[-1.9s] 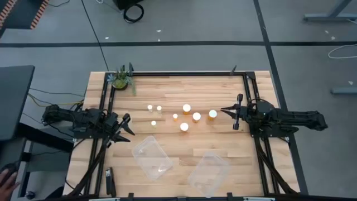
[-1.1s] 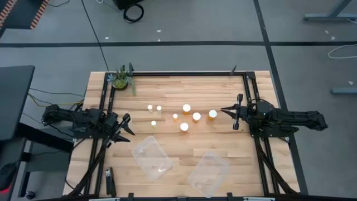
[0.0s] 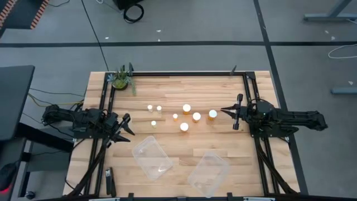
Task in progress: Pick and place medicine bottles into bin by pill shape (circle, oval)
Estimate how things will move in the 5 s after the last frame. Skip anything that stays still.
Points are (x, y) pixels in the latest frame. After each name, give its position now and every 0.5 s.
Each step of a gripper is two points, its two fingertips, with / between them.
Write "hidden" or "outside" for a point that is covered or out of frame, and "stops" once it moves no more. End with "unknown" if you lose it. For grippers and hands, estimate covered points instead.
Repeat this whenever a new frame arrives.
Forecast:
robot's right gripper: (221, 109)/(221, 108) (221, 109)/(221, 108) (221, 109)/(221, 108) (222, 104)/(222, 103) (225, 96)/(225, 96) (221, 103)/(221, 103) (219, 106)/(219, 106) (214, 110)/(216, 107) (210, 114)/(214, 107) (208, 118)/(212, 109) (209, 120)/(213, 110)

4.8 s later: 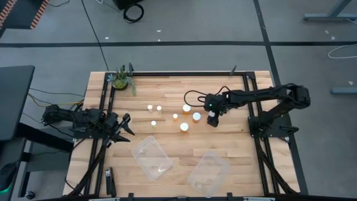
amber pill bottle with white cap: (213, 115) (213, 115) (213, 115) (212, 116) (210, 121) (207, 126) (205, 131) (201, 134) (199, 134) (197, 139) (195, 143)
robot's right gripper: (208, 120)/(212, 110) (209, 120)/(213, 110) (210, 119)/(212, 112) (209, 118)/(212, 112) (206, 123)/(208, 116) (206, 129)/(209, 123) (205, 134)/(209, 128) (200, 136)/(204, 129) (198, 137)/(202, 131) (197, 141)/(201, 135) (194, 146)/(198, 139)

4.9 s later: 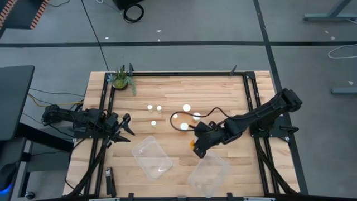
amber pill bottle with white cap: (195, 143) hidden (204, 162) hidden hidden hidden hidden hidden hidden hidden (219, 169)
robot's right gripper: (194, 145)/(198, 139) (196, 154)/(199, 146) (202, 164)/(207, 156) (211, 170)/(216, 163) (215, 172)/(221, 166) (215, 173)/(221, 167) (215, 173)/(221, 167) (215, 173)/(221, 167) (215, 174)/(221, 167) (214, 169)/(221, 163) (205, 162)/(211, 155)

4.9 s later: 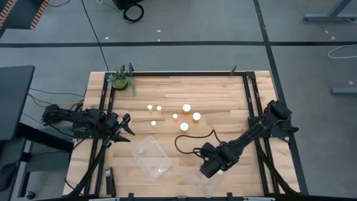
robot's right gripper: (208, 164)/(214, 157) (201, 153)/(206, 145) (199, 140)/(204, 130) (197, 125)/(204, 115) (193, 122)/(200, 112) (194, 122)/(200, 112) (194, 122)/(200, 114) (195, 121)/(199, 115) (197, 120)/(201, 114) (197, 128)/(201, 122) (199, 141)/(204, 135)

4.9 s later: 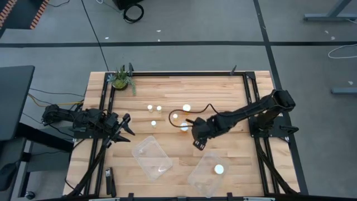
amber pill bottle with white cap: hidden (194, 145) (187, 153) (184, 162) hidden hidden hidden hidden hidden hidden hidden
robot's right gripper: (199, 139)/(203, 133) (193, 149)/(198, 142) (188, 157)/(192, 150) (185, 165)/(189, 157) (197, 173)/(201, 165) (206, 172)/(211, 164) (207, 168)/(212, 161) (205, 167)/(210, 160) (204, 168)/(209, 161) stops

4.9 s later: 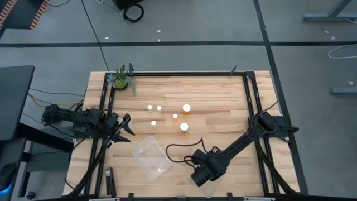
robot's right gripper: (202, 169)/(208, 161) (202, 166)/(209, 156) (195, 154)/(201, 143) (188, 138)/(194, 127) (181, 128)/(187, 118) (180, 131)/(186, 122) (182, 132)/(187, 123) (182, 134)/(186, 127) (181, 145)/(184, 137) (186, 161)/(189, 153) (188, 171)/(192, 162)

